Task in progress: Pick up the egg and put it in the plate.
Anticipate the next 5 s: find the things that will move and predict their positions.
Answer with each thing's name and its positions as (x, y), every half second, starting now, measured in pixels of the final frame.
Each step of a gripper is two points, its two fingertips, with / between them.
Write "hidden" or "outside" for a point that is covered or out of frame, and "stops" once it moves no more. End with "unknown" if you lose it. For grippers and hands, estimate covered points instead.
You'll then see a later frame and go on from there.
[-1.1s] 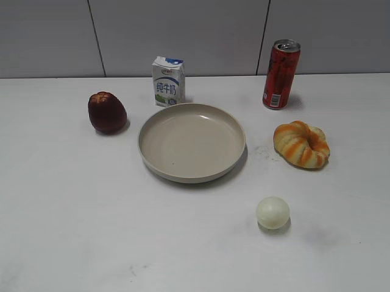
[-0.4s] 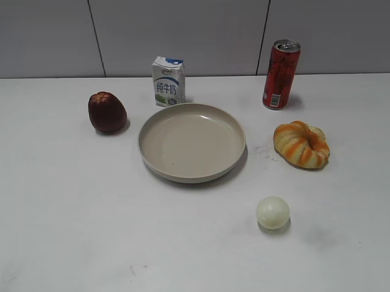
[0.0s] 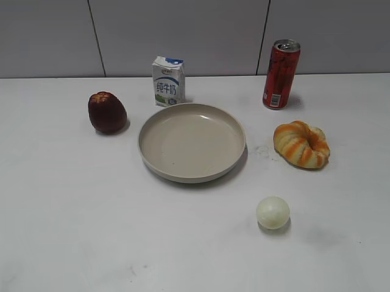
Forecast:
white egg: (273, 213) (273, 213) (273, 213) (273, 213) (273, 213) (273, 213) (254, 156) (219, 122) (208, 128) (209, 142) (209, 151)
robot's right gripper: outside (386, 102)/outside (280, 164)/(323, 158) (258, 211)/(301, 216) (250, 204)/(289, 214) (257, 214)/(287, 222) (245, 181)/(275, 185) (199, 113)/(225, 116) (195, 151)/(219, 151) (190, 127)/(223, 124) (253, 37)/(294, 33)

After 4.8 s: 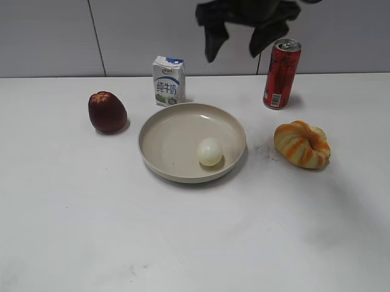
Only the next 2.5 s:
robot's right gripper: (210, 61)/(248, 58) (364, 54)/outside outside outside outside outside

